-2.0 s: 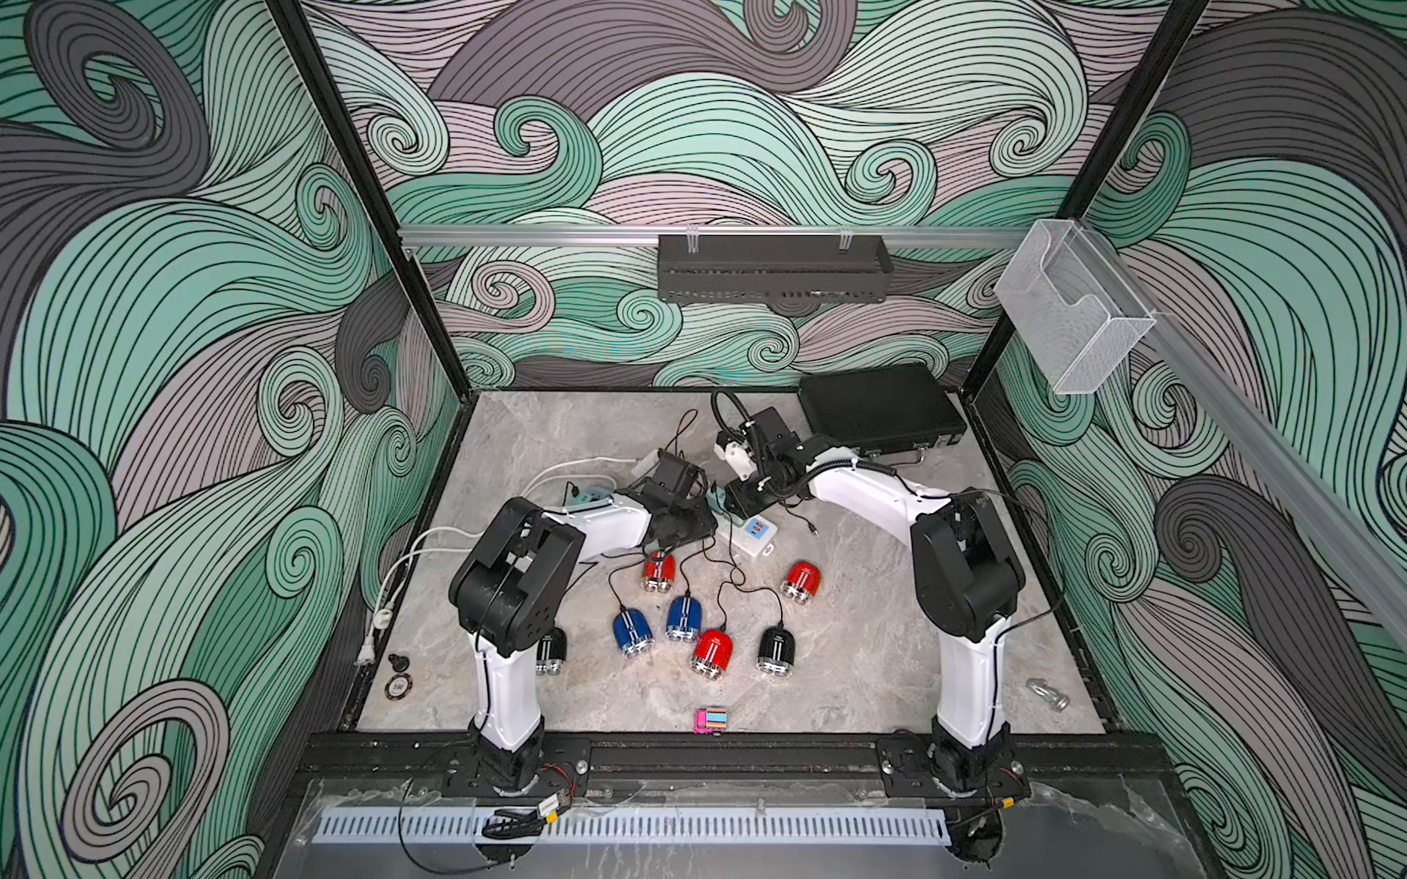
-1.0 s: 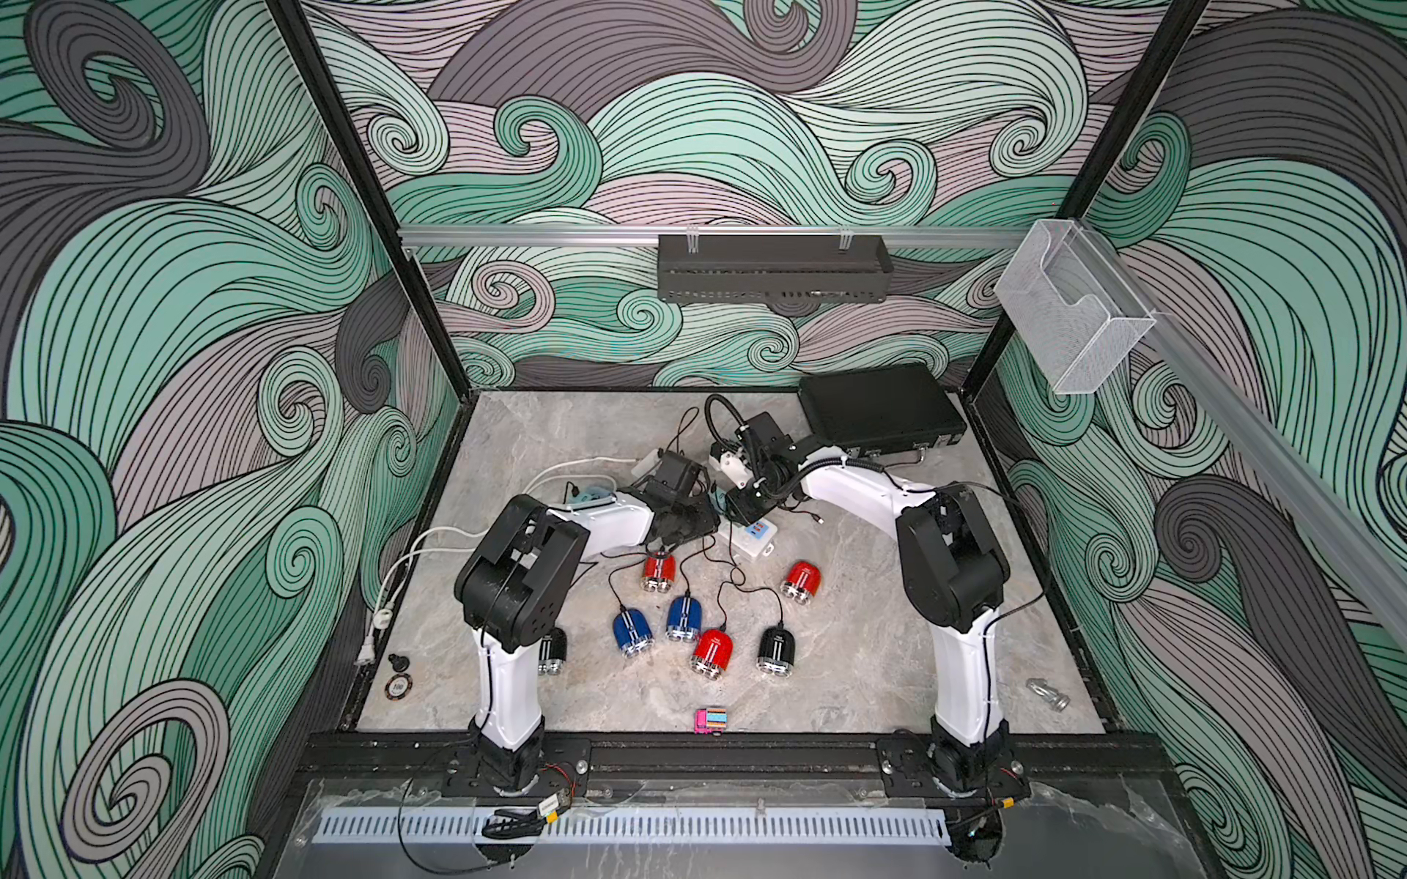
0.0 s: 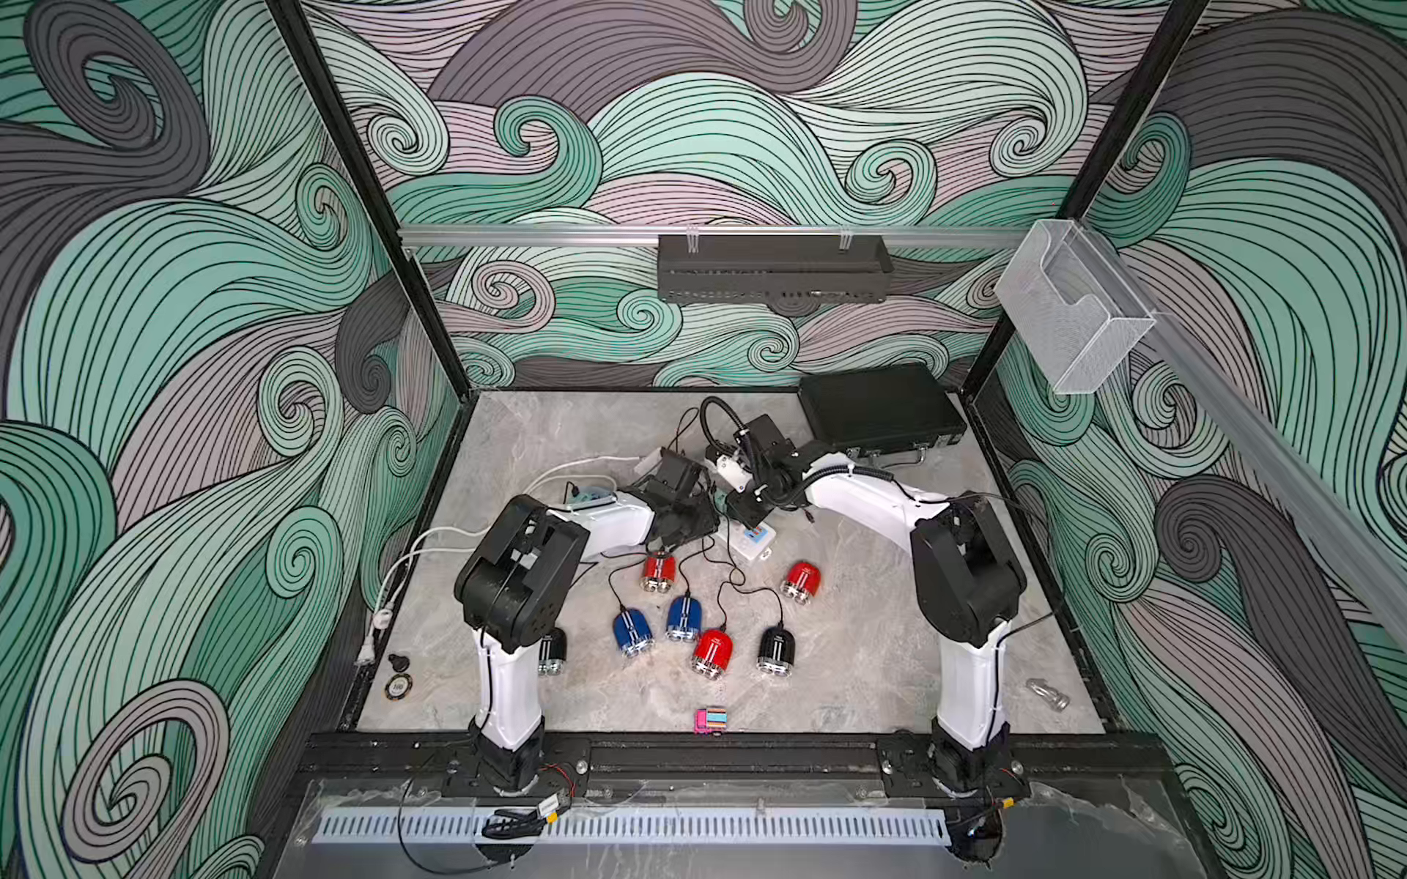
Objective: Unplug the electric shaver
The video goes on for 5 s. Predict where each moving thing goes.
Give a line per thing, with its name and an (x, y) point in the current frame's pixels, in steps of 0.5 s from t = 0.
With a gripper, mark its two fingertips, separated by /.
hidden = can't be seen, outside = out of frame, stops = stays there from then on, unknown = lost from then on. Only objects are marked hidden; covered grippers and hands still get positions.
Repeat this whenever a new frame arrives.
robot's left gripper: (700, 528)/(716, 522) (700, 528)/(717, 522) (696, 531)/(715, 524) (690, 532)/(711, 525) (689, 530)/(711, 524) (689, 530)/(711, 523) (689, 528)/(710, 522) (688, 529)/(709, 523) (685, 529)/(707, 522) (682, 527)/(706, 520) (703, 550)/(741, 550)
robot's right gripper: (731, 514)/(739, 505) (743, 503)/(753, 495) (828, 485)/(841, 484) (888, 500)/(901, 505) (925, 505)/(936, 514) (920, 495)/(928, 505) (920, 498)/(931, 514) (918, 503)/(933, 527) (909, 506)/(926, 529) (849, 492)/(873, 503) (831, 524)/(858, 529)

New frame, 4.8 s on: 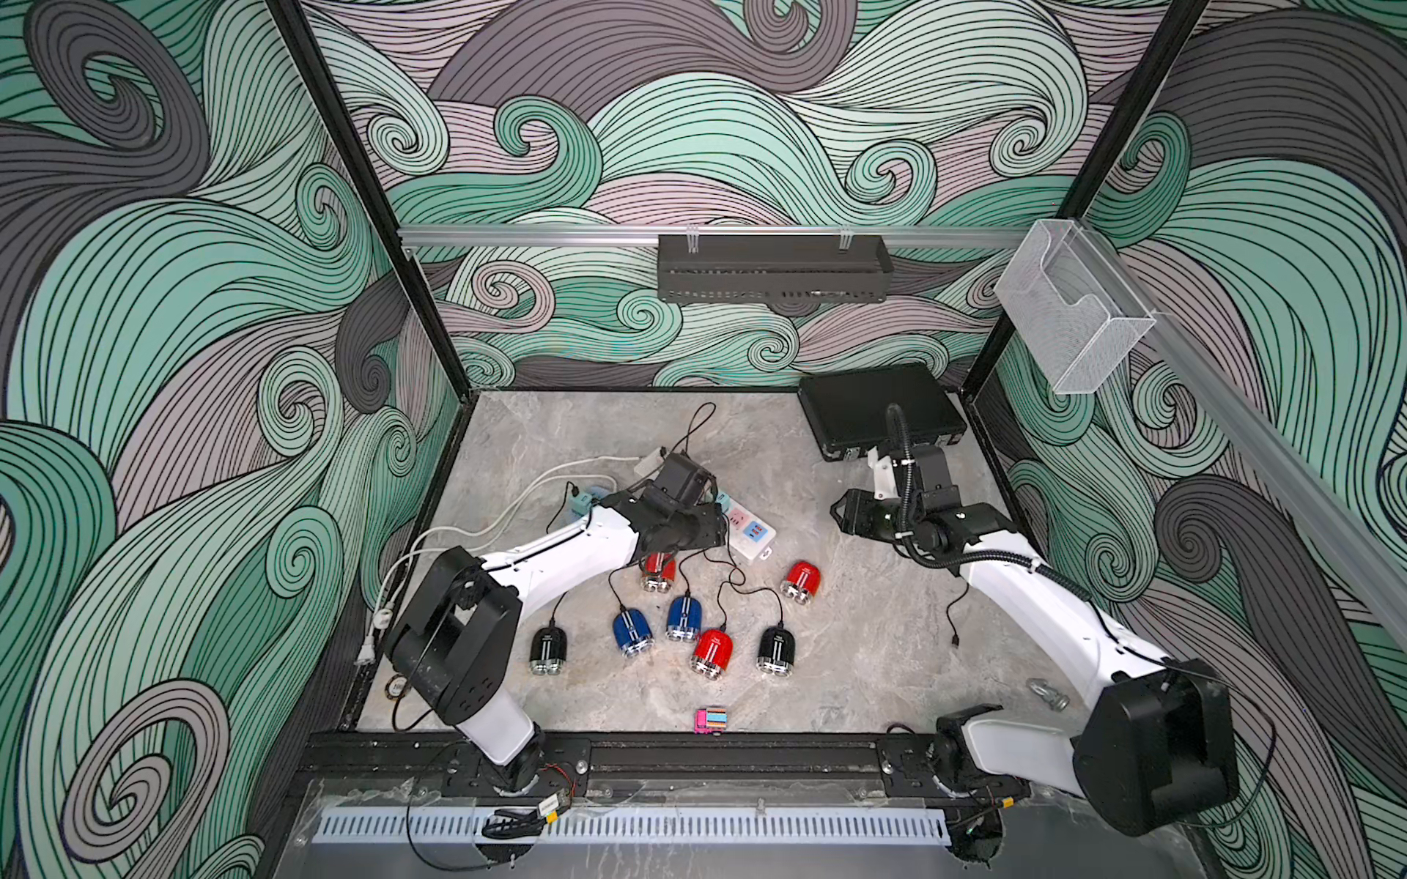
robot's left gripper: (691, 533)/(726, 529) (723, 577)/(763, 584) (754, 620)/(795, 639) (761, 634)/(802, 657) (755, 639)/(795, 663) (750, 638)/(787, 662) (755, 641)/(785, 661) (744, 639)/(771, 658) (750, 625)/(778, 643) (751, 617)/(779, 632) (753, 614)/(781, 628)
robot's right gripper: (831, 511)/(858, 517) (843, 547)/(872, 551) (854, 562)/(883, 568) (863, 567)/(893, 575) (861, 568)/(890, 575) (856, 566)/(885, 573) (855, 565)/(884, 572) (845, 563)/(872, 570) (816, 576)/(834, 581) (785, 583)/(800, 586) (778, 581)/(788, 584)

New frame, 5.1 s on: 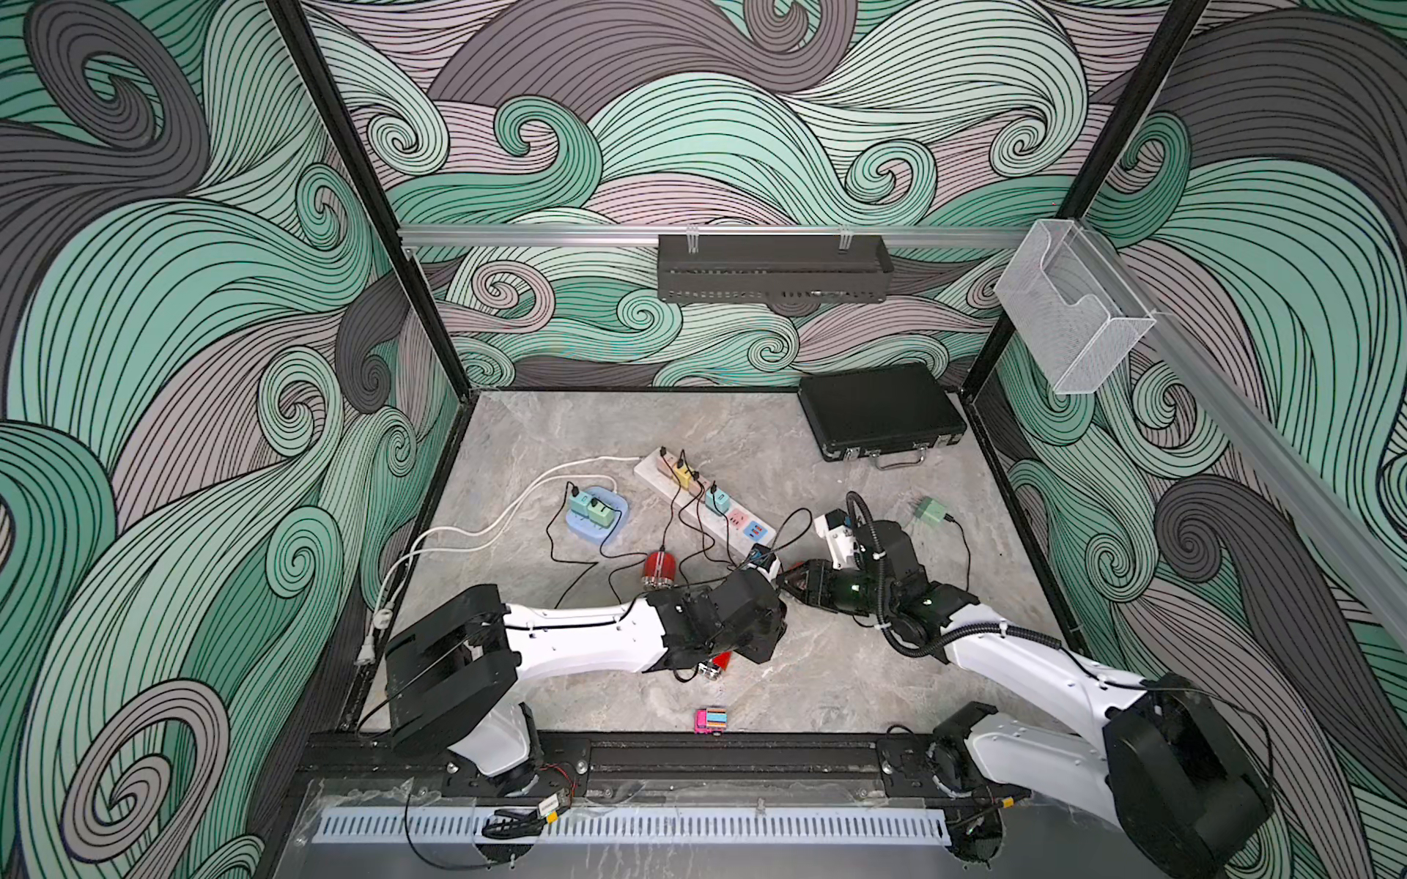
robot's right gripper: (777, 580)/(786, 584) (773, 578)/(778, 580) (774, 578)/(776, 579) (775, 578)/(776, 579) (786, 570)/(787, 570) (805, 556)/(806, 557) (814, 553)/(815, 554) stops

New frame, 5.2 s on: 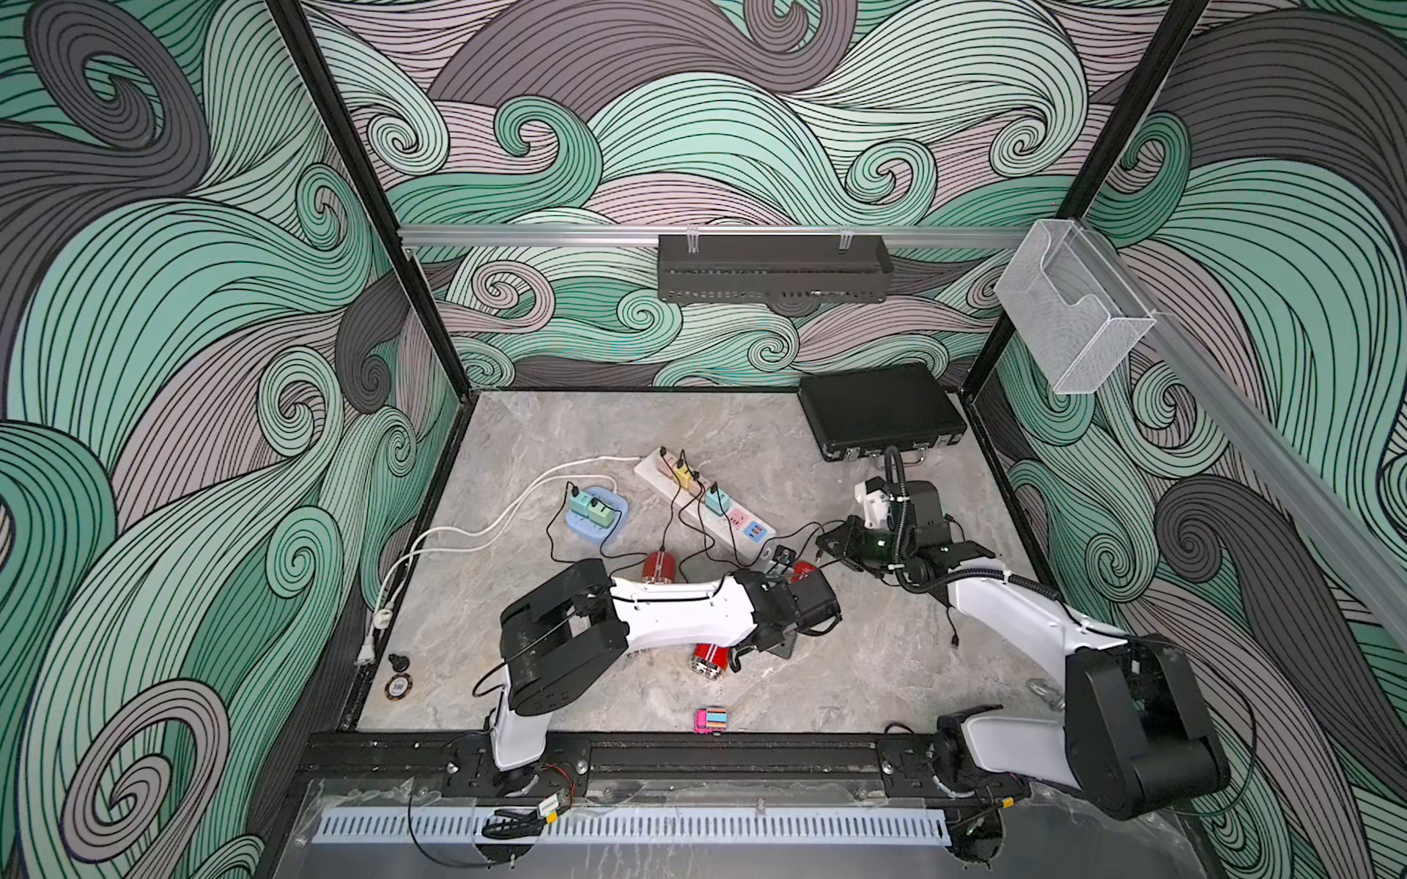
robot's left gripper: (742, 614)/(779, 629) (729, 575)/(767, 588) (680, 534)/(716, 535) (670, 528)/(704, 525) (671, 529)/(703, 525) (669, 529)/(701, 523) stops
robot's right gripper: (817, 541)/(819, 542) (832, 518)/(834, 520) (856, 504)/(858, 506) (864, 492)/(866, 494) (833, 507)/(837, 511) (830, 510)/(837, 516) (837, 516)/(852, 527) (827, 495)/(849, 503) (766, 479)/(794, 475) (759, 490)/(787, 483) (731, 496)/(759, 484)

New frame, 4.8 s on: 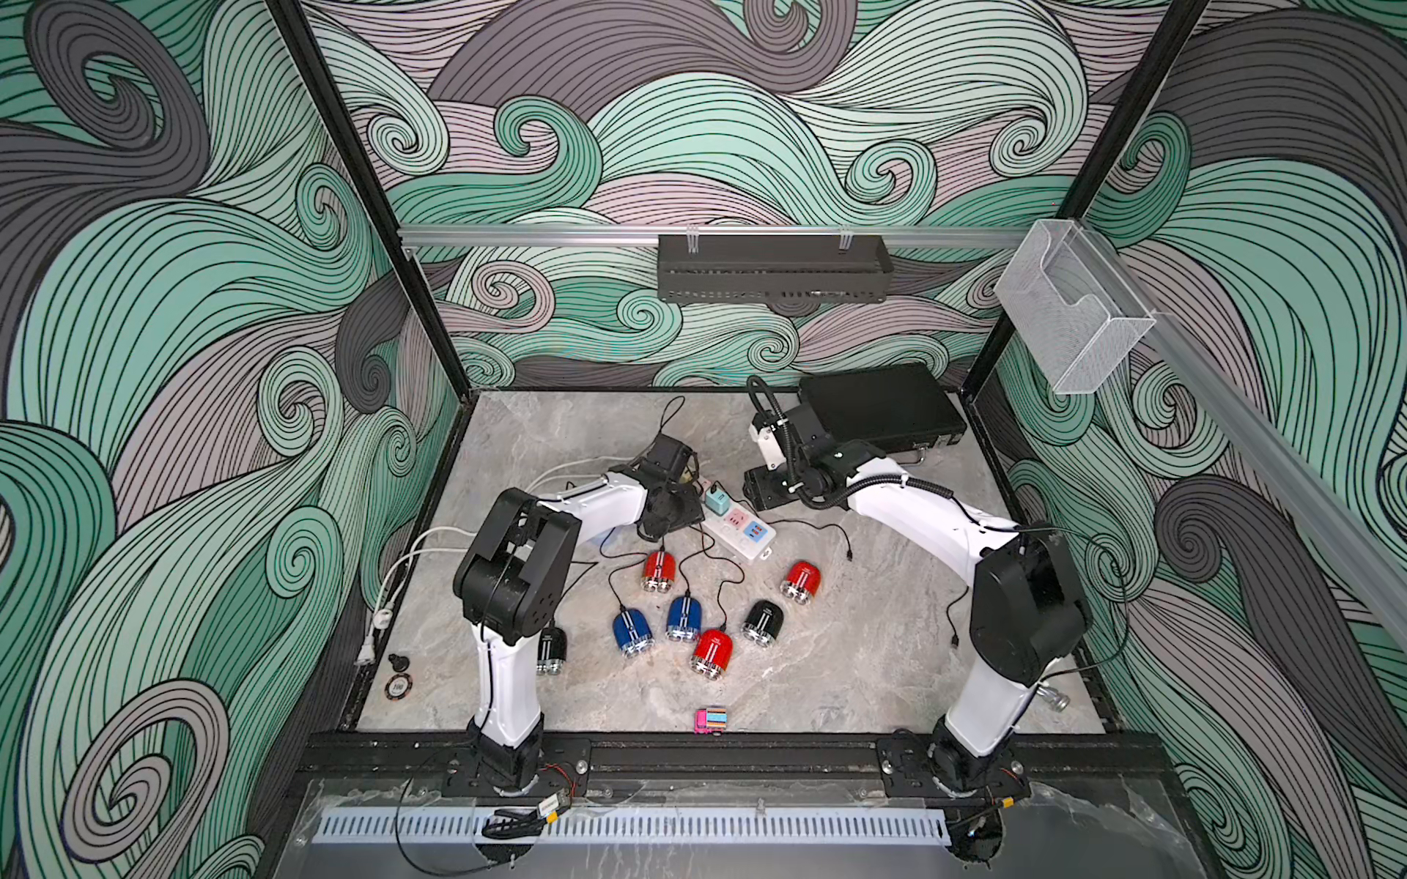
robot's right gripper: (745, 492)/(774, 483) (719, 496)/(746, 484) (712, 502)/(735, 491) (709, 503)/(727, 494) (708, 505)/(723, 497) (709, 505)/(722, 497) (712, 503)/(721, 496) (716, 505)/(725, 497) stops

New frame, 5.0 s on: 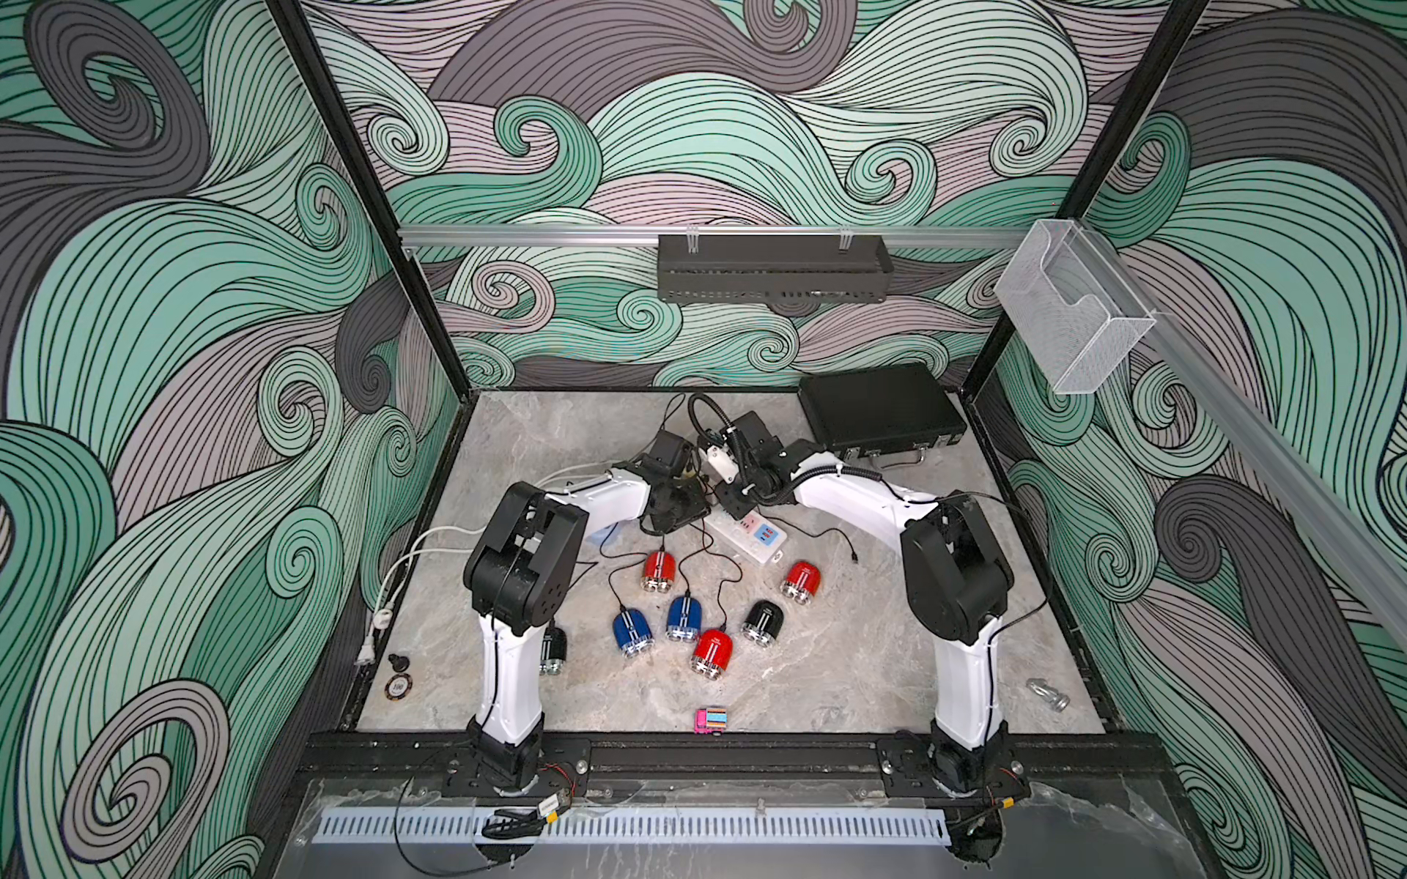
robot's right gripper: (723, 500)/(733, 491) (750, 476)/(763, 468) (836, 476)/(850, 474) (874, 507)/(889, 510) (875, 494)/(887, 501) (872, 492)/(883, 499) (871, 489)/(880, 497) (871, 497)/(882, 507) (875, 496)/(891, 512) (881, 506)/(899, 524) (894, 501)/(920, 524)

